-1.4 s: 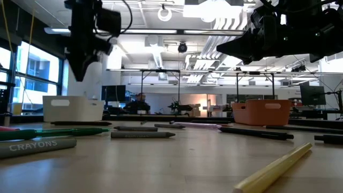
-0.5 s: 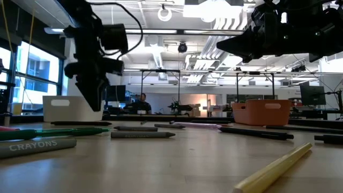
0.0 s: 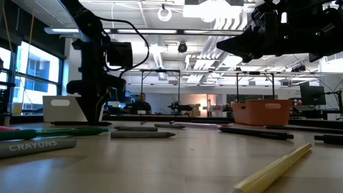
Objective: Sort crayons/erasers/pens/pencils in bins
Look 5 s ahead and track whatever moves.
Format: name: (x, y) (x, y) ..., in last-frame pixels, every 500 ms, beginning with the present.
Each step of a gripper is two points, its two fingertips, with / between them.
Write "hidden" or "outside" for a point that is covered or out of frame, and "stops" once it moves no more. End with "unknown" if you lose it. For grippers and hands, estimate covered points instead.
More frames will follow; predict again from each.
black pen: (81, 123) (64, 96) (47, 69) (31, 42) hidden hidden hidden hidden hidden hidden hidden
robot's left gripper: (96, 128)/(93, 128) (98, 125)/(97, 125) (105, 99)/(105, 99) (49, 49)/(49, 49) outside outside outside outside (64, 67)/(64, 67) (128, 52)/(128, 52) (126, 57)/(126, 57)
robot's right gripper: (216, 45)/(216, 45) (216, 46)/(216, 46) (216, 45)/(216, 45) (216, 46)/(216, 46) (216, 47)/(216, 47) (216, 46)/(216, 46) (216, 46)/(216, 46) (216, 46)/(216, 46) (216, 45)/(216, 45) (207, 49)/(207, 49) (204, 55)/(204, 55)

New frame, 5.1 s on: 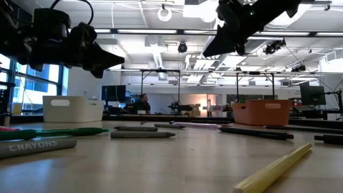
red pencil: (220, 125) (220, 125) (220, 125) (220, 125) (220, 125) (213, 119) (187, 88) (161, 57) (150, 39) (149, 38) (148, 36)
robot's left gripper: (125, 60)/(125, 60) (124, 63)/(124, 63) (123, 67)/(123, 67) (123, 67)/(123, 67) (123, 71)/(123, 71) (123, 72)/(123, 72) (123, 69)/(123, 69) (128, 55)/(127, 50) (147, 37)/(145, 28) (155, 28)/(153, 22) (153, 23)/(153, 23)
robot's right gripper: (204, 56)/(204, 56) (203, 81)/(203, 81) (215, 109)/(219, 109) (220, 126)/(223, 125) (220, 129)/(221, 129) (213, 117)/(213, 117) (171, 95)/(171, 96) (155, 65)/(155, 66) (151, 54)/(151, 54) stops

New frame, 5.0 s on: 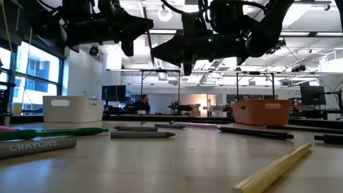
red pencil: (148, 36) (129, 49) (110, 61) (93, 74) (89, 89) (92, 89) (93, 93) (92, 94) (90, 95) hidden hidden
robot's left gripper: (153, 23)/(153, 23) (139, 24)/(139, 24) (121, 48)/(121, 48) (103, 72)/(103, 72) (99, 89)/(100, 89) (101, 88)/(101, 88) (98, 95)/(98, 95) (94, 96)/(94, 96) (92, 96)/(93, 96) (89, 109)/(89, 109) (88, 109)/(90, 110)
robot's right gripper: (151, 52)/(151, 54) (151, 61)/(155, 68) (158, 81)/(158, 81) (182, 82)/(182, 82) (193, 72)/(193, 72) (193, 71)/(193, 71) (193, 69)/(193, 69) stops

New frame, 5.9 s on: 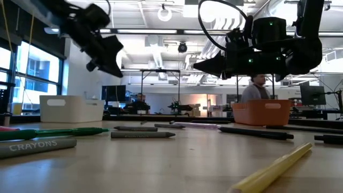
light pink pen: (197, 125) (197, 125) (197, 125) (197, 125) (197, 125) (197, 125) (197, 125) (190, 115) (176, 99) (162, 60) (154, 42)
robot's left gripper: (121, 76)/(122, 76) (126, 55)/(126, 55) (123, 51)/(123, 51) (123, 55)/(123, 55) (118, 56)/(118, 56) (117, 55)/(117, 55) (117, 56)/(117, 56) (118, 57)/(118, 57) (118, 56)/(118, 56) (128, 43)/(127, 40) (148, 32)/(146, 24)
robot's right gripper: (193, 66)/(193, 66) (195, 82)/(195, 82) (185, 101)/(186, 101) (186, 81)/(193, 85) (193, 95)/(200, 98) (197, 116)/(203, 116) (203, 128)/(208, 128) (204, 128)/(205, 128) (179, 103)/(180, 104) (162, 62)/(162, 63) (154, 45)/(154, 46)

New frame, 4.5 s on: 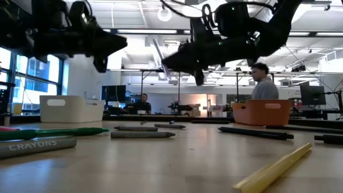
light pink pen: (162, 60) (154, 42) (155, 43) (153, 43) (136, 46) (100, 40) (71, 35) hidden hidden hidden hidden
robot's left gripper: (128, 43)/(127, 40) (148, 32)/(146, 24) (156, 21)/(155, 16) (153, 20)/(153, 19) (143, 32)/(143, 31) (127, 40)/(127, 39) (92, 27)/(92, 26) (31, 20)/(31, 18) outside outside outside
robot's right gripper: (162, 62)/(162, 63) (154, 45)/(154, 46) (153, 42)/(154, 43) (155, 52)/(157, 59) (171, 68)/(173, 70) (182, 74)/(182, 74) stops

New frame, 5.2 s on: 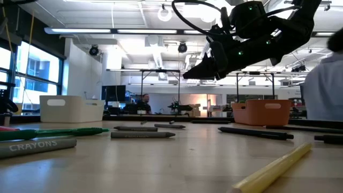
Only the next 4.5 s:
robot's left gripper: outside outside (13, 36)/(12, 32) (104, 33)/(104, 33) (133, 31)/(133, 31) (135, 41)/(135, 41) (143, 49)/(143, 49) (144, 50)/(144, 50) (129, 55)/(129, 55) (127, 59)/(127, 59)
robot's right gripper: (183, 77)/(183, 77) (183, 77)/(183, 77) (183, 77)/(183, 77) (183, 77)/(183, 77) (198, 61)/(198, 61) (237, 72)/(237, 72) (251, 89)/(254, 90) (243, 92)/(248, 95) (192, 99)/(198, 101) (174, 118)/(180, 118)

